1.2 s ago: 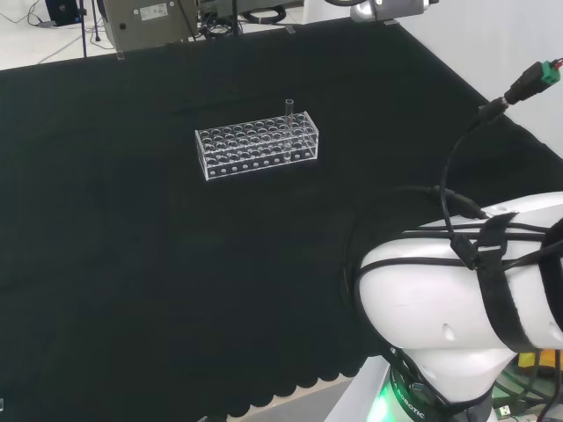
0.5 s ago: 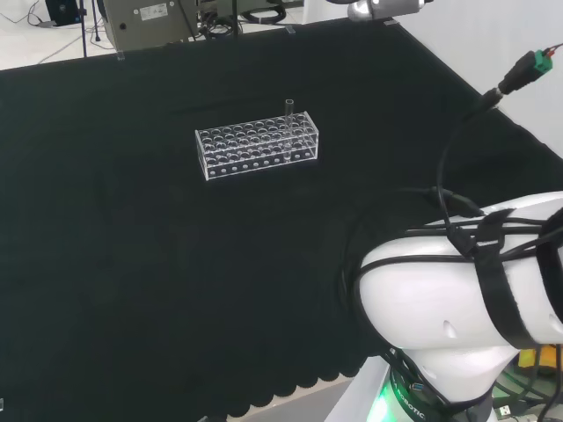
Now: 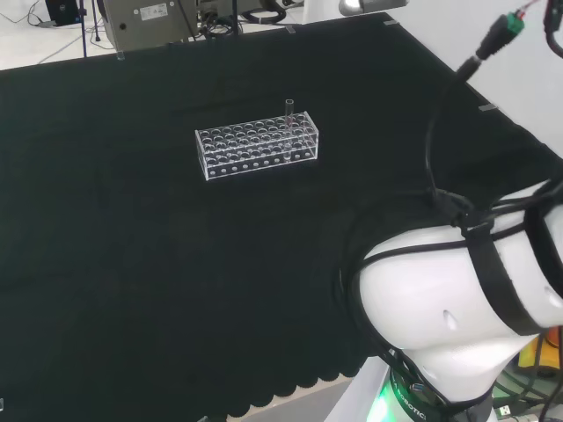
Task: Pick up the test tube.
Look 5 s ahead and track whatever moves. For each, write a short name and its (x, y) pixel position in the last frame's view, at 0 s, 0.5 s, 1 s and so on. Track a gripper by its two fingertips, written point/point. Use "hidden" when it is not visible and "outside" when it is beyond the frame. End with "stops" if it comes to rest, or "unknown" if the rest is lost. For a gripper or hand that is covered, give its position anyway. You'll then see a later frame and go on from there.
robot gripper: outside outside outside (271, 39)/(281, 46) (271, 68)/(283, 75) (276, 95)/(289, 100) (283, 110)/(296, 114) (280, 116)/(294, 119) (278, 119)/(292, 121) (277, 116)/(291, 117) (277, 110)/(290, 111)

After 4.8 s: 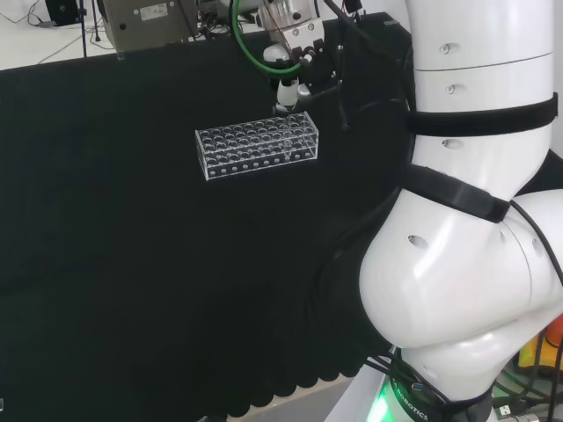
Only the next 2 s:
clear glass test tube: (288, 129) (286, 125) (286, 122) (286, 110) (286, 102)
robot gripper: (277, 113)/(290, 113) (276, 107)/(289, 107) (277, 105)/(289, 105) (277, 93)/(289, 94) (277, 85)/(289, 86)

